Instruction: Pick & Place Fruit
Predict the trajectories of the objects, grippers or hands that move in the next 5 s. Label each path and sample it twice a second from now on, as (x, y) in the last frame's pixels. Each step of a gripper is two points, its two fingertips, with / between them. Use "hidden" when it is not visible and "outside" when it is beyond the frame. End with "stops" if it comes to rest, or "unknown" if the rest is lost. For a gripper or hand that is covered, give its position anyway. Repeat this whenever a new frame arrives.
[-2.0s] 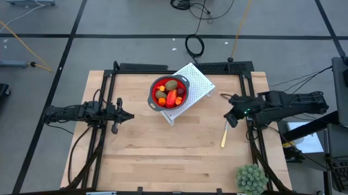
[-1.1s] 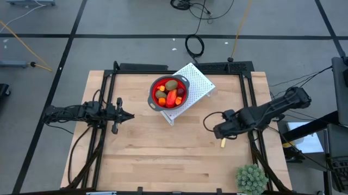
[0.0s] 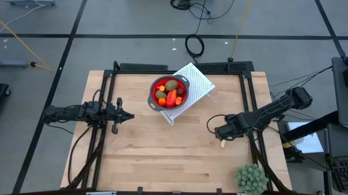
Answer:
knife with yellow handle: (226, 131) (226, 131) (226, 131) (226, 131) (226, 131) (223, 125) (221, 118) (221, 106) (221, 94) (217, 85) (213, 76)
robot's right gripper: (227, 135)/(234, 134) (223, 137)/(230, 137) (222, 138)/(229, 139) (223, 139)/(228, 140) (225, 139)/(227, 139) (222, 134)/(224, 134) (217, 125)/(219, 126) (215, 115)/(216, 116) (217, 101)/(217, 102) (217, 90)/(217, 90) (212, 83)/(212, 83)

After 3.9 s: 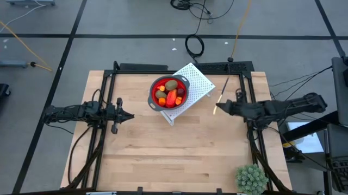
knife with yellow handle: (221, 96) (217, 87) (214, 78) (209, 70) (204, 69) (201, 80) (200, 80) (197, 80) stops
robot's right gripper: (216, 104)/(217, 105) (217, 92)/(218, 92) (213, 84)/(214, 84) (208, 78)/(209, 78) (205, 79)/(206, 78) (204, 88)/(206, 87) (204, 86)/(205, 85) (200, 86)/(201, 85) stops

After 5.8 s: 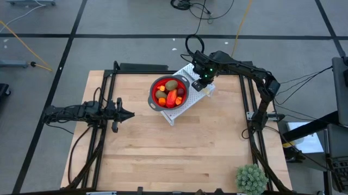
robot's right gripper: (201, 89)/(202, 87) (199, 88)/(202, 86) (199, 86)/(202, 84) (202, 80)/(205, 78) (209, 77)/(209, 76) (218, 89)/(218, 89) (224, 95)/(224, 95) (220, 104)/(220, 104) (222, 112)/(222, 112) (223, 108)/(223, 108) (220, 116)/(220, 116)

